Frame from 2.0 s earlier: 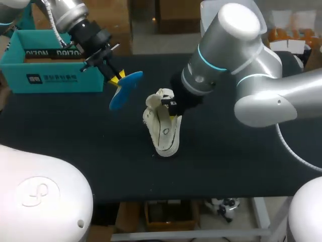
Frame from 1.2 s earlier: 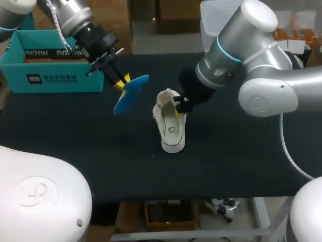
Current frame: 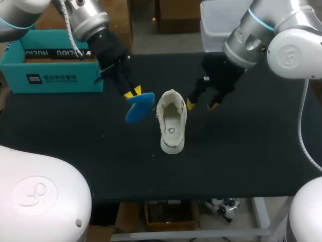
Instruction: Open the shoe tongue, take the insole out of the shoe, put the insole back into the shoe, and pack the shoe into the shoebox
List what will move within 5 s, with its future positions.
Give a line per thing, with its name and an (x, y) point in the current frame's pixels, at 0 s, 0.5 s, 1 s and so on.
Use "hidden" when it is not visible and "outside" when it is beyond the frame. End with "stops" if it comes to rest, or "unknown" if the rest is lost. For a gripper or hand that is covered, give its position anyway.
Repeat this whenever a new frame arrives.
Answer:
blue and white insole: (140, 107) (144, 109) (156, 107) (156, 103) (159, 103) (162, 103) (164, 111) (166, 121) (166, 130) (168, 136) (169, 138)
robot's left gripper: (137, 96) (140, 99) (152, 96) (150, 94) (151, 93) (158, 95) (159, 96) (164, 111) (164, 123) (167, 128) (169, 132)
robot's right gripper: (202, 106) (203, 108) (206, 115) (208, 115) (206, 114) (208, 121) (205, 122) (204, 121) (195, 128) (191, 128) (186, 126)

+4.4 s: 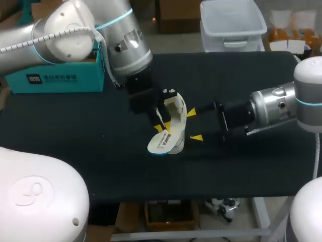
blue and white insole: (168, 136) (169, 138) (170, 140) (171, 141) (172, 142) (176, 142) (179, 140) (181, 142) (181, 143) (179, 142) (175, 142)
robot's left gripper: (166, 127) (168, 132) (170, 133) (171, 134) (171, 134) (163, 126) (148, 107) (145, 94) (143, 88) (142, 95) (138, 111)
robot's right gripper: (192, 128) (187, 126) (185, 127) (183, 128) (182, 128) (184, 128) (187, 126) (188, 129) (188, 130) (184, 130) (181, 129)

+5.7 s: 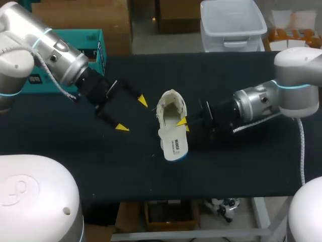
blue and white insole: (173, 142) (171, 142) (169, 140) (169, 139) (172, 137) (173, 136) (173, 133) (172, 131) (172, 132) (172, 130) (171, 128)
robot's left gripper: (135, 114) (143, 123) (145, 123) (150, 122) (155, 122) (159, 123) (162, 122) stops
robot's right gripper: (180, 128) (179, 129) (174, 127) (177, 126) (181, 127) (183, 125) (183, 124) (183, 123) (182, 125) (183, 128) (181, 128)

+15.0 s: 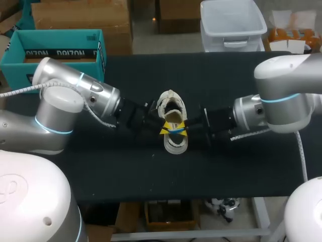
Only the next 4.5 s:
robot's left gripper: (168, 128) (169, 127) (170, 128) (169, 128) (160, 121) (145, 112) (138, 112) (134, 112) (127, 112) (123, 113)
robot's right gripper: (181, 131) (180, 130) (179, 132) (180, 134) (180, 137) (179, 138) (180, 137) (180, 133) (178, 136) (176, 138)

